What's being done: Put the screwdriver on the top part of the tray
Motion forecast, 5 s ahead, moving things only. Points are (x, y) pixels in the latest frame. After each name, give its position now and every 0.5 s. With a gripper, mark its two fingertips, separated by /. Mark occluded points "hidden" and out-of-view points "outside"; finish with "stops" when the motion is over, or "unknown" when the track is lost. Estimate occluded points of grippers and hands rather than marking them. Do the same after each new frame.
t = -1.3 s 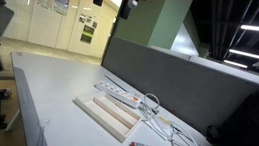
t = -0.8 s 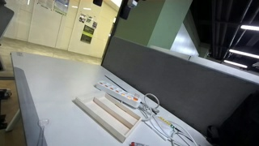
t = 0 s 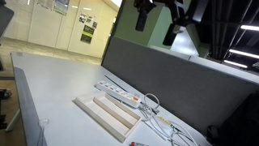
gripper: (164, 44)/(139, 31) (159, 77)/(144, 63) (145, 93)/(141, 79) (153, 108)/(150, 91) (154, 114)/(151, 95) (164, 144)/(156, 117) outside/(155, 128) outside/(150, 134) outside/(142, 136) outside/(139, 136) outside/(139, 139)

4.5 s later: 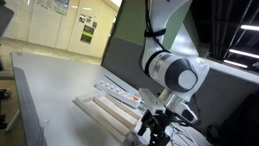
clear screwdriver with red cap: (143, 144) (145, 141) (147, 135) (146, 118) (136, 110) (134, 110) (128, 106) (125, 107) (124, 109) (123, 113) (123, 116)
gripper: outside/(139, 136) outside/(139, 139) (146, 139)/(144, 134) (145, 121)/(143, 117) (134, 112)/(134, 108) (132, 112)/(132, 108) (127, 108)/(127, 105) (122, 107)/(123, 104) (123, 111)/(124, 108) (122, 114)/(123, 112) (121, 117)/(125, 110)

